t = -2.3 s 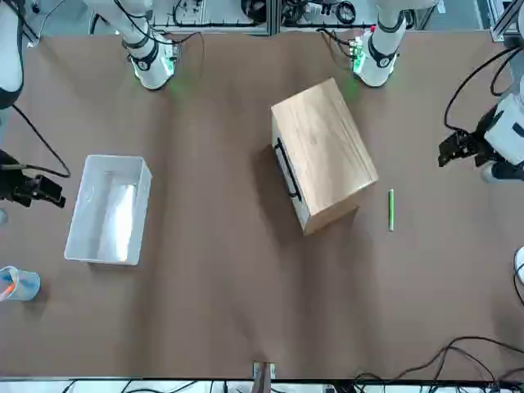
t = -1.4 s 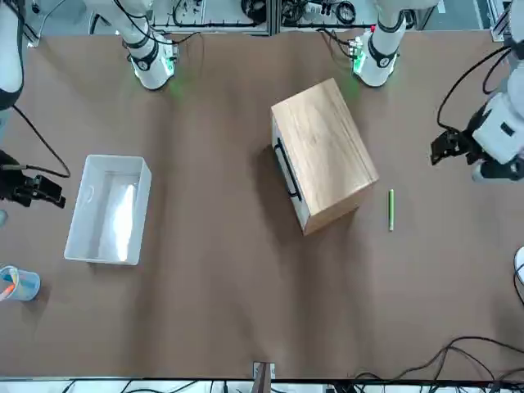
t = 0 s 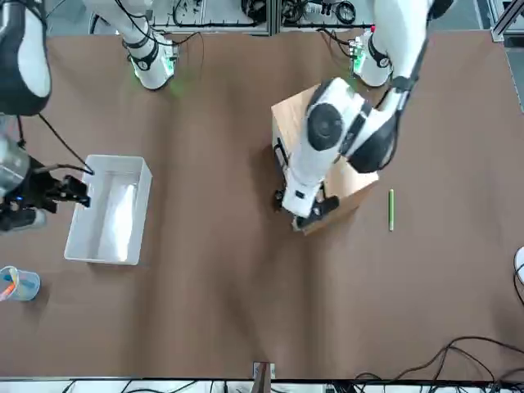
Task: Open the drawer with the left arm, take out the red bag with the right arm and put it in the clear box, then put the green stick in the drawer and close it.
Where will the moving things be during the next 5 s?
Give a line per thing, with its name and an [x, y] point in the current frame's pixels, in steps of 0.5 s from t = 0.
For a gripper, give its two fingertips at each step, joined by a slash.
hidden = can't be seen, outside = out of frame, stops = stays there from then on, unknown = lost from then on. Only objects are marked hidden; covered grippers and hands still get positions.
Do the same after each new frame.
wooden drawer with black handle: [317, 160] [317, 160] [317, 160] [317, 160] [316, 161] [313, 162] [305, 165] [297, 169] [289, 173] [287, 174] [281, 173]
red bag: hidden hidden hidden hidden hidden hidden [288, 167] [279, 170] [273, 174] [271, 174] [264, 171]
left gripper: [88, 205]/[89, 198] [113, 210]/[114, 202] [118, 208]/[119, 201] stops
right gripper: [277, 206]/[276, 196] [268, 192]/[264, 182] [278, 180]/[273, 171] [287, 173]/[283, 168] [287, 172]/[284, 168] [283, 173]/[280, 170] [274, 177]/[271, 174] [263, 181]/[260, 178] [255, 184]/[251, 181] [253, 184]/[250, 181] [246, 181]/[243, 177]

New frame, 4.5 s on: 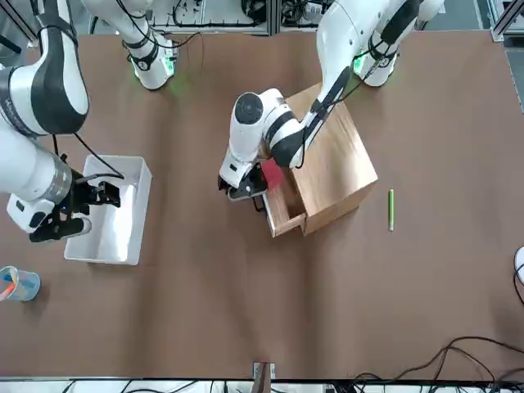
wooden drawer with black handle: [287, 174] [281, 173] [276, 172] stops
red bag: [271, 174] [264, 171] [258, 169] stops
left gripper: [119, 206]/[120, 200] [118, 207]/[119, 200] [118, 207]/[119, 201] [117, 208]/[118, 201] [117, 208]/[118, 201] [117, 208]/[118, 201] [116, 208]/[117, 201] [116, 208]/[117, 201] [124, 212]/[125, 201] [172, 209]/[177, 200] [220, 207]/[228, 199]
right gripper: [253, 184]/[250, 181] [246, 181]/[243, 177] [238, 178]/[236, 174] [236, 178]/[234, 174] [236, 179]/[233, 174] [236, 178]/[233, 173] [237, 176]/[231, 170] [234, 168]/[226, 162] [244, 156]/[235, 151] [301, 175]/[295, 169] [357, 195]/[354, 187]

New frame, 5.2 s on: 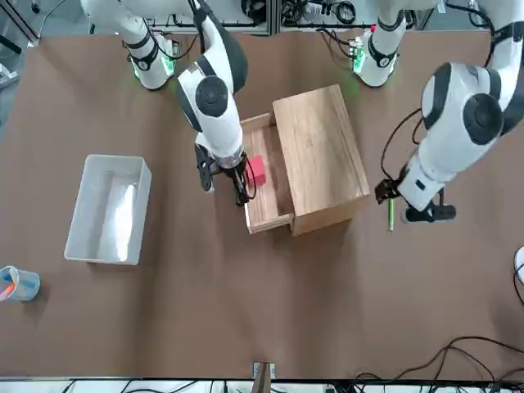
red bag: [255, 171] [255, 171] [255, 171] [255, 170] [256, 170] [232, 174] [152, 198] [113, 219] [103, 226] [103, 227] [108, 228]
green stick: [391, 210] [391, 210] [391, 210] [391, 210] [394, 213] [395, 215] [373, 206] [337, 191] [314, 182] [277, 175] [257, 169]
left gripper: [239, 205]/[249, 199] [248, 191]/[259, 186] [252, 182]/[262, 179] [253, 180]/[260, 178] [254, 180]/[261, 177] [231, 184]/[237, 179] [153, 211]/[157, 204] [120, 228]/[121, 221] [111, 232]/[112, 225] stops
right gripper: [380, 203]/[378, 194] [391, 208]/[383, 205] [395, 210]/[385, 209] [394, 210]/[388, 209] [395, 213]/[391, 213] [397, 214]/[393, 214] [374, 204]/[369, 205] [338, 188]/[333, 188] [315, 178]/[310, 180] [277, 170]/[272, 171] [258, 163]/[253, 164]

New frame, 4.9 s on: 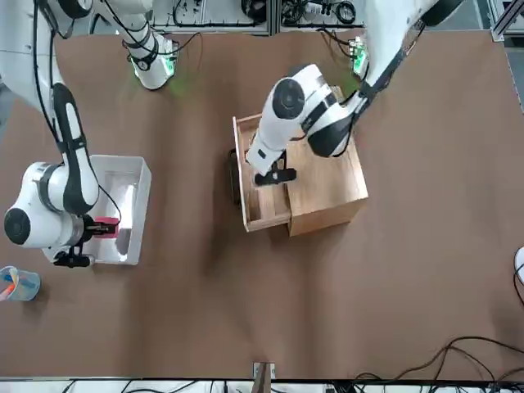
wooden drawer with black handle: [272, 170] [272, 170] [272, 170] [272, 170] [272, 170] [272, 170] [272, 170] [274, 170] [276, 170] [292, 167] [309, 164]
red bag: [106, 228] [115, 229] stops
green stick: [256, 168] [260, 173] [261, 174] [261, 174] [261, 174] [261, 174] [262, 174] [263, 174] [265, 174] hidden hidden
left gripper: [115, 231]/[115, 225] [115, 235]/[115, 227] [117, 236]/[117, 227] [150, 228]/[153, 219] [189, 225]/[193, 218] [218, 215]/[221, 209] [224, 207]/[228, 202] [228, 199]/[232, 195] [232, 192]/[236, 188] [247, 180]/[251, 176] [261, 169]/[267, 164]
right gripper: [257, 163]/[252, 164] [264, 164]/[255, 166] [293, 166]/[283, 167] [351, 165]/[344, 163] [408, 159]/[406, 151] [433, 156]/[431, 148] [440, 158]/[439, 149] [438, 159]/[437, 151] stops

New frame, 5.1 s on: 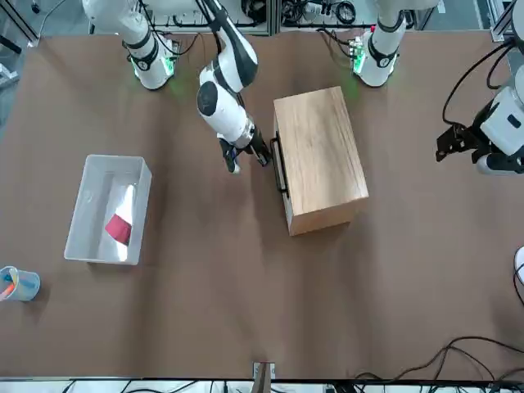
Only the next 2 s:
left gripper: [264, 166]/[270, 161] [226, 184]/[231, 177] [187, 201]/[191, 193] [125, 204]/[129, 196] [64, 191]/[66, 183]

